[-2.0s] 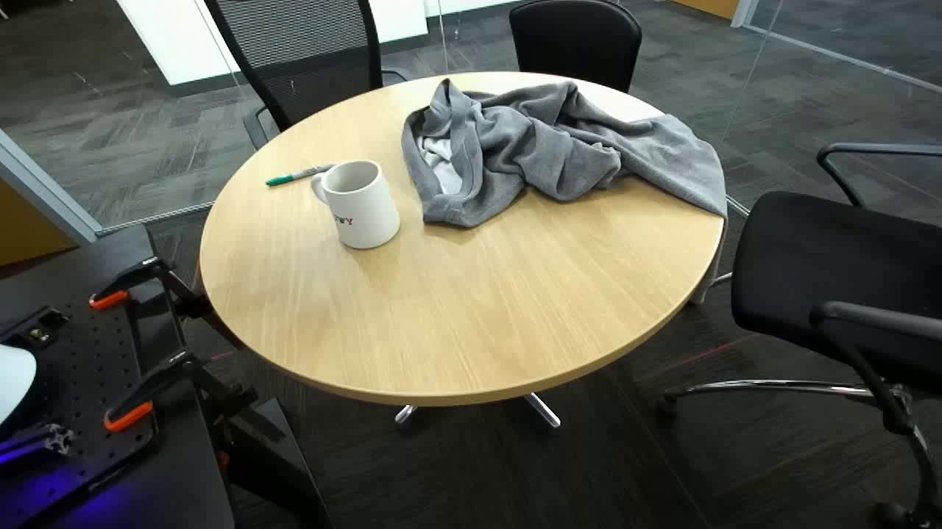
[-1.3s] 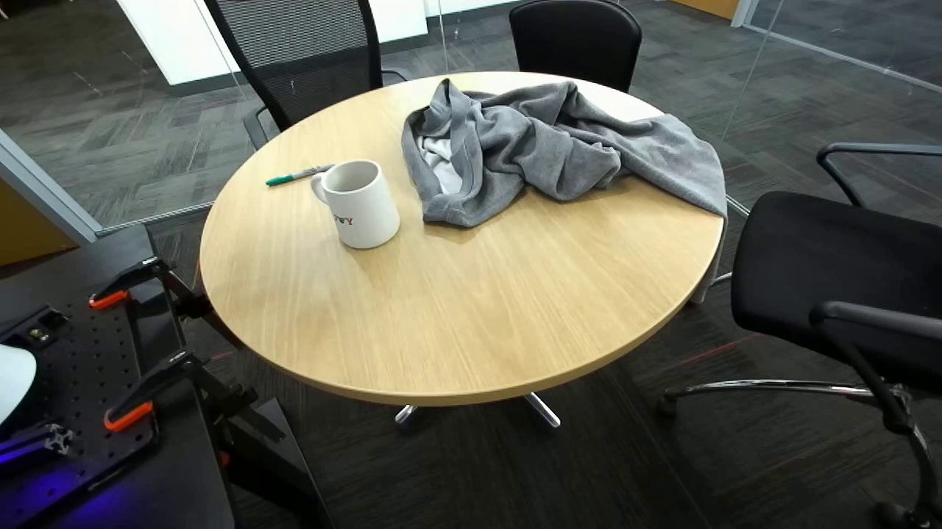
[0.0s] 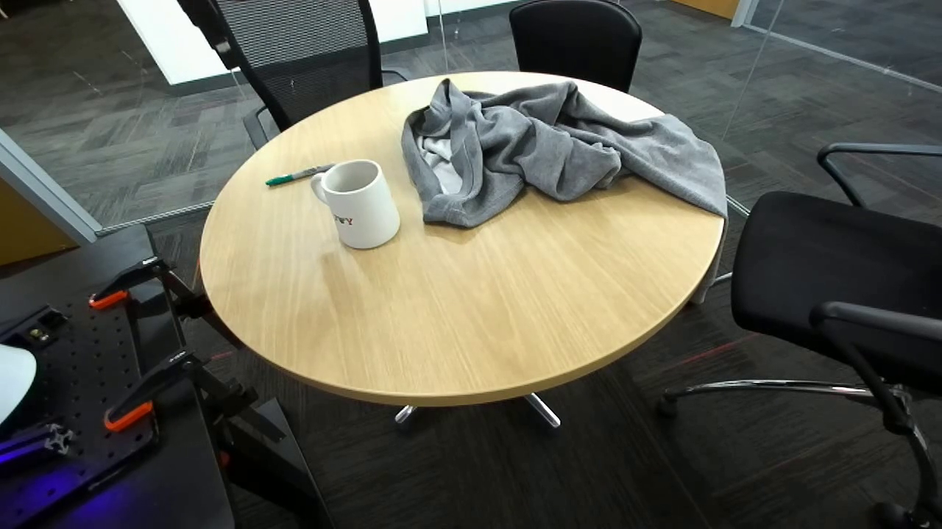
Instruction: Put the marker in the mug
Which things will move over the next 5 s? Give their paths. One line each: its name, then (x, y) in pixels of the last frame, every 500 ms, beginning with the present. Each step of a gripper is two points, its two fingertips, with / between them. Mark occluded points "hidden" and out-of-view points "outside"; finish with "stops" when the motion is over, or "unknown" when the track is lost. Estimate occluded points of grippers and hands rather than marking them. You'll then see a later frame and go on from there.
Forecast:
green-capped marker: (300, 175) (300, 175) (300, 175) (300, 175) (300, 175) (300, 175) (300, 175) (300, 175) (293, 163) (282, 145) (271, 127)
gripper: (234, 64)/(219, 45) (257, 118)/(244, 97) (287, 145)/(275, 122) (288, 146)/(276, 123) (289, 157)/(277, 135) (301, 163)/(290, 142) (306, 170)/(296, 150) (308, 177)/(301, 162) (307, 174)/(305, 171) (285, 165)/(283, 162) (274, 131)/(271, 129)

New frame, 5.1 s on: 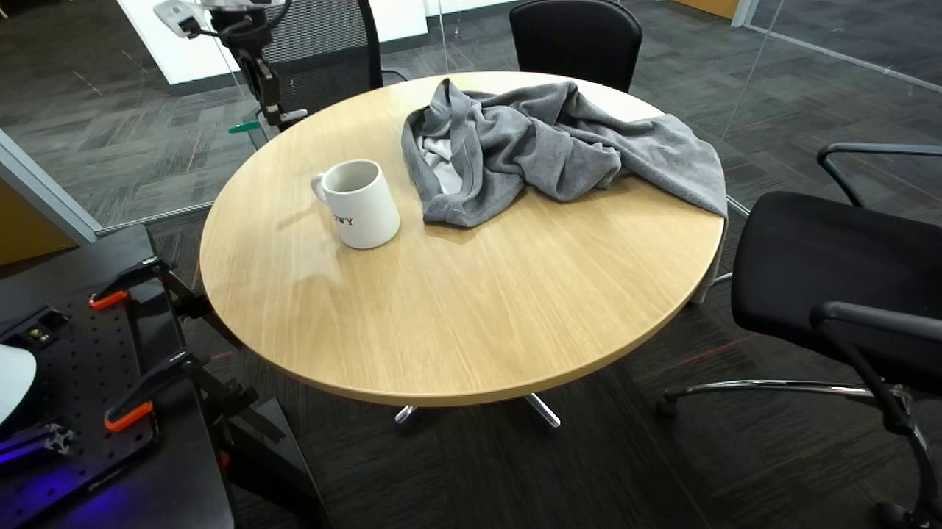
green-capped marker: (268, 122) (273, 92) (278, 61) (280, 57) (313, 51) (324, 48) (331, 45) (317, 66) (313, 91) (333, 113) (352, 131)
gripper: (276, 123)/(274, 121) (287, 93)/(284, 92) (288, 61)/(285, 60) (287, 59)/(285, 58) (318, 52)/(318, 51) (343, 43)/(346, 42) (341, 43)/(347, 42) (299, 69)/(310, 66) (310, 101)/(319, 98) (330, 118)/(339, 114) (350, 146)/(357, 142)

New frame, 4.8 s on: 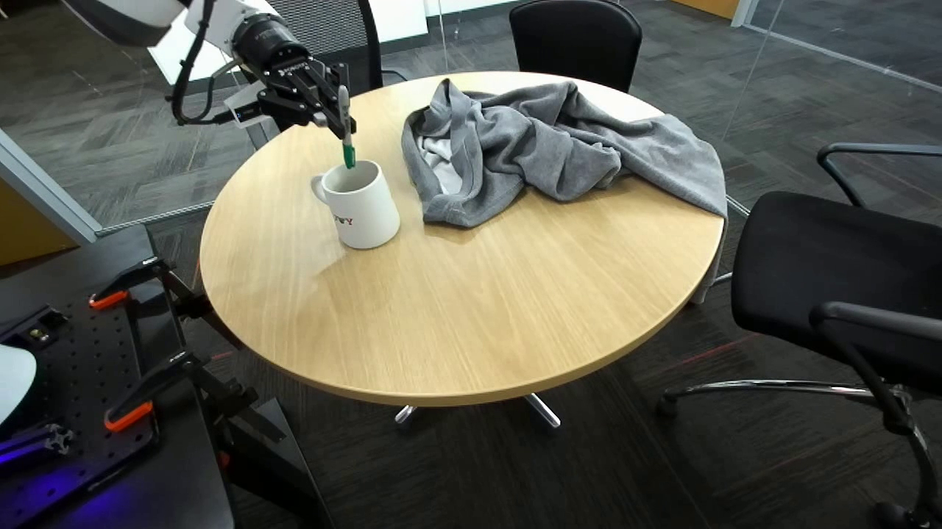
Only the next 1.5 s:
green-capped marker: (346, 128) (361, 136) (364, 195) (361, 207)
gripper: (343, 135)/(351, 131) (345, 153)/(366, 143) (329, 147)/(378, 123) (324, 122)/(375, 95)

